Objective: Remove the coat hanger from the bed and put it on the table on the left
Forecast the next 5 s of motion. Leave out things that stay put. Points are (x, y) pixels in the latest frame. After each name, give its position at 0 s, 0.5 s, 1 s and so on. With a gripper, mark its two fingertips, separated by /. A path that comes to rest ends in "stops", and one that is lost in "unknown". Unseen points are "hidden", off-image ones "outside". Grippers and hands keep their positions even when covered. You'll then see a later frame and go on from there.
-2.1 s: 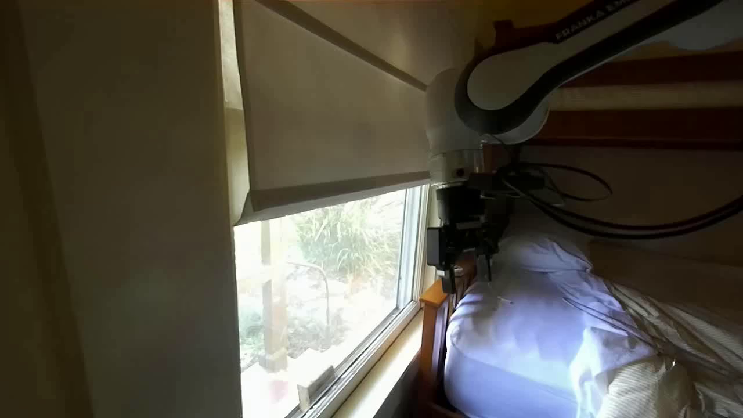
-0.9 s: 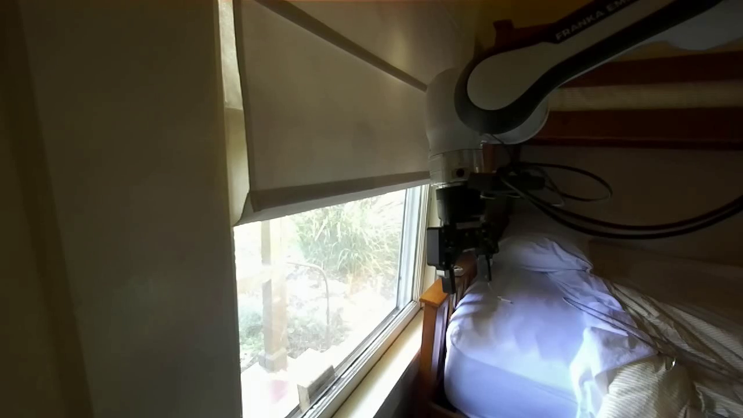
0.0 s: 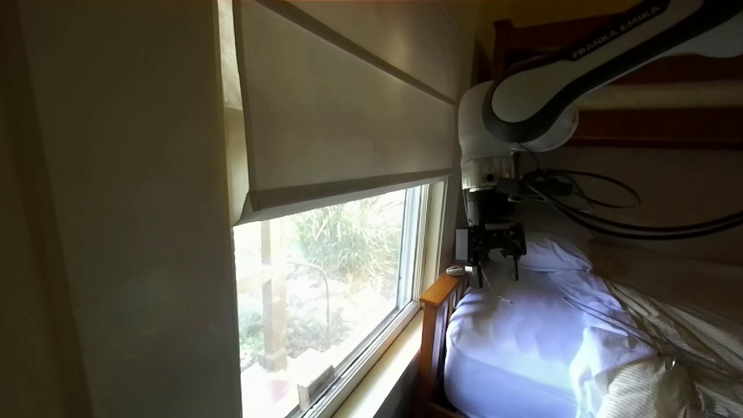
gripper: (511, 280)/(477, 288) (531, 233)/(496, 231) (543, 197)/(504, 192) (558, 174)/(524, 177) (556, 151)/(528, 156) (563, 163)/(533, 168) (610, 212)/(571, 220) (621, 224)/(580, 232) (651, 272)/(609, 280) (664, 309)/(622, 316) (638, 302)/(602, 308)

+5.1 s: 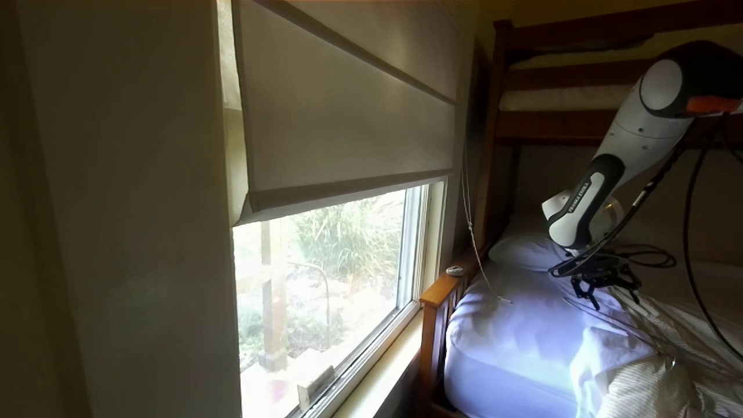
white coat hanger: (625, 324) (625, 324) (625, 324) (625, 324) (625, 324) (626, 321) (632, 311) (637, 301) (633, 286) (621, 284) (607, 307)
gripper: (636, 301)/(600, 307) (619, 300)/(584, 307) (607, 295)/(572, 301) (578, 295)/(547, 302) (589, 303)/(559, 311) (590, 312)/(574, 317) (589, 306)/(588, 307) (592, 277)/(591, 277) (595, 226)/(593, 227) (578, 227)/(576, 229) (577, 275)/(562, 284)

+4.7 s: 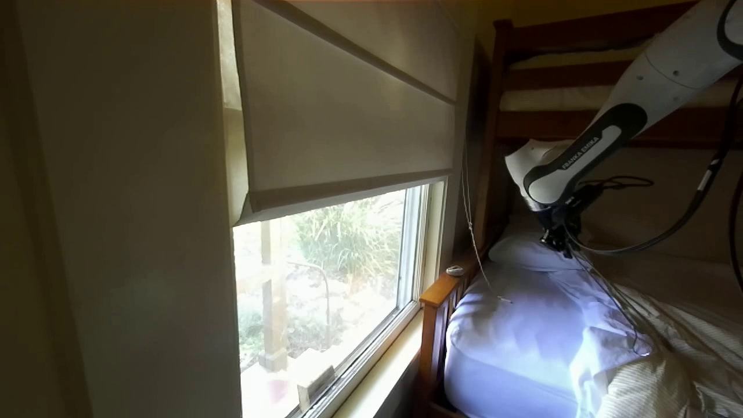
white coat hanger: (612, 297) (602, 316) (596, 330) (596, 330) (596, 330) (596, 330) (596, 330) (596, 330) (595, 331) (588, 315) (583, 296)
gripper: (576, 248)/(569, 254) (575, 295)/(552, 304) (562, 298)/(534, 308) (559, 294)/(532, 306) (548, 302)/(525, 317) (560, 320)/(541, 338) (561, 314)/(546, 336) (561, 320)/(550, 344) (571, 327)/(564, 342) (571, 320)/(569, 322) (570, 300)/(569, 302)

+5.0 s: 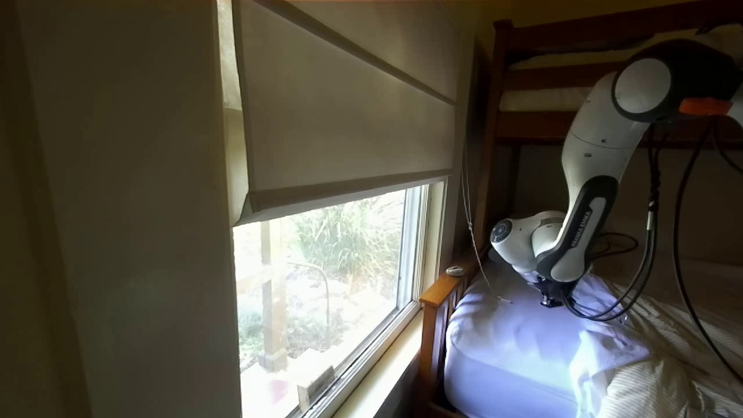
white coat hanger: (583, 296) (559, 259) (542, 242) (538, 254) (529, 244) (521, 238) (509, 271) (497, 304) (490, 335) (499, 357) (492, 377)
gripper: (570, 300)/(569, 302) (553, 250)/(552, 251) (522, 215)/(521, 217) (524, 241)/(523, 242) (526, 214)/(525, 214) (523, 190)/(522, 190) (504, 200)/(503, 199) (472, 233)/(471, 233) (485, 295)/(485, 295) (494, 331)/(493, 331) (480, 333)/(480, 333)

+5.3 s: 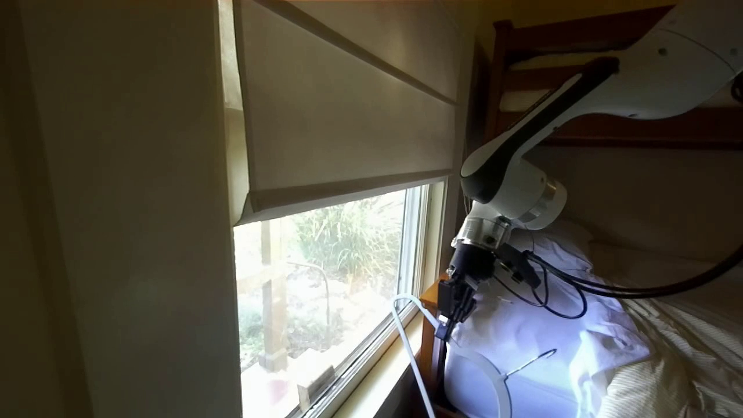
white coat hanger: (457, 383) (392, 398) (367, 416) (399, 417) (404, 417) hidden hidden hidden hidden hidden hidden
gripper: (444, 340)/(443, 340) (378, 348)/(377, 347) (349, 385)/(347, 384) outside outside outside outside outside outside outside outside

